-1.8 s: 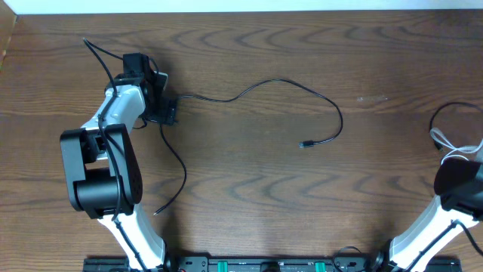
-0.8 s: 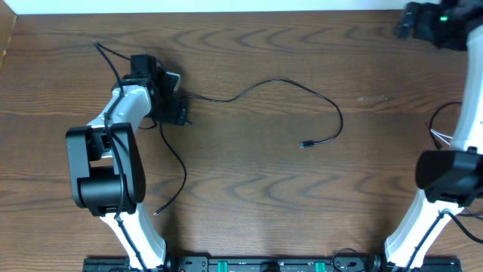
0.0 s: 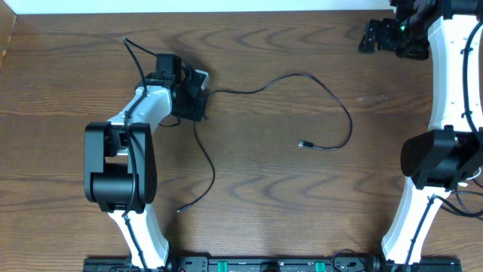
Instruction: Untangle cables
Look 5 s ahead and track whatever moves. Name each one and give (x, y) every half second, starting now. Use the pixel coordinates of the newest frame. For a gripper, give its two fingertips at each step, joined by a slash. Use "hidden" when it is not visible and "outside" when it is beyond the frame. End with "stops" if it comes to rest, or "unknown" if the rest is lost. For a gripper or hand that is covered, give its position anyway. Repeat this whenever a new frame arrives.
long black cable: (266, 117) (296, 109) (306, 112) (316, 115) (321, 117) (321, 117) (321, 117) (320, 112) (319, 108) hidden hidden
robot's left gripper: (201, 109)/(202, 110) (249, 76)/(250, 77) (296, 70)/(312, 83) (280, 77)/(306, 94) (265, 83)/(291, 98) (218, 95)/(244, 106) (189, 105)/(216, 115) stops
robot's right gripper: (361, 48)/(398, 53) (375, 32)/(417, 36) (379, 35)/(424, 39) (384, 48)/(429, 57) (372, 82)/(412, 92) (364, 90)/(401, 96) (366, 96)/(386, 99) (375, 102)/(375, 102) (389, 70)/(389, 70) outside outside

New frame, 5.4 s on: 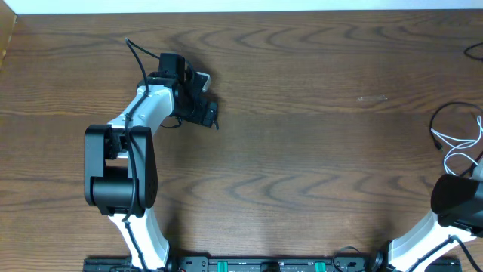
long black cable: (472, 52) (469, 88) (460, 113) (458, 115) (450, 112) (450, 119) (451, 118) (453, 116) (457, 114) (446, 96) (442, 107)
robot's right gripper: outside outside outside outside (460, 82)/outside (437, 103)/(473, 123) (403, 116)/(431, 143) (384, 83)/(392, 117) (394, 61)/(403, 84) (432, 25)/(444, 55) (416, 88)/(438, 118)

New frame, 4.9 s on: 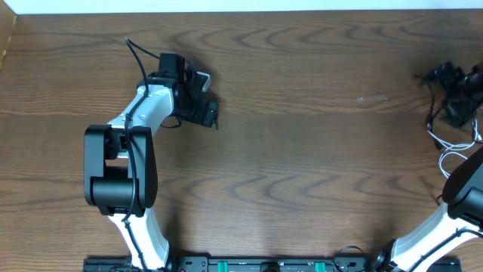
long black cable: (445, 106) (426, 111) (408, 116) (397, 121) (409, 118) (420, 115) (423, 116) (426, 116) (433, 102) (449, 118) (462, 130)
white cable: (456, 150) (455, 150) (455, 150) (454, 149) (458, 147) (462, 146) (464, 147) (466, 149) (466, 157) (469, 165) (472, 171)
looped black cable: (450, 117) (450, 117) (450, 117) (450, 117) (450, 117) (450, 117) (450, 117) (450, 117) hidden hidden (457, 136)
robot's right gripper: (424, 83)/(444, 115) (376, 77)/(389, 107) (380, 58)/(374, 98) (388, 39)/(380, 79) (331, 63)/(353, 83) (312, 86)/(347, 89) (314, 111)/(347, 113) (335, 119)/(369, 123) (395, 118)/(427, 132) (443, 133)/(468, 155) (422, 110)/(444, 128)

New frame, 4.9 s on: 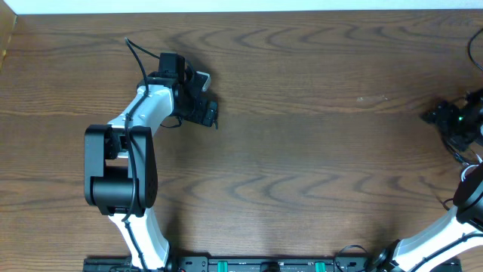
robot's left gripper: (189, 108)/(216, 117) (189, 108)/(216, 117) (189, 108)/(216, 117) (189, 108)/(216, 117) (189, 108)/(216, 117) (183, 97)/(212, 107) (160, 65)/(199, 81) (146, 102)/(189, 116) (137, 135)/(180, 143) (136, 150)/(176, 155) (131, 153)/(172, 154)
robot's right gripper: (427, 114)/(448, 133) (425, 86)/(456, 100) (381, 84)/(422, 90) (376, 87)/(416, 92) stops

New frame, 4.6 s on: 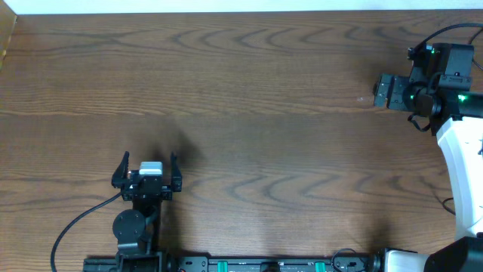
robot's right gripper: (376, 87)/(417, 92) (376, 87)/(417, 92) (376, 87)/(417, 92) (376, 87)/(417, 92) (376, 87)/(417, 92) (388, 74)/(433, 78) (381, 115)/(422, 121) (373, 145)/(412, 151) (373, 150)/(415, 155) (374, 151)/(419, 152) (374, 151)/(419, 152)

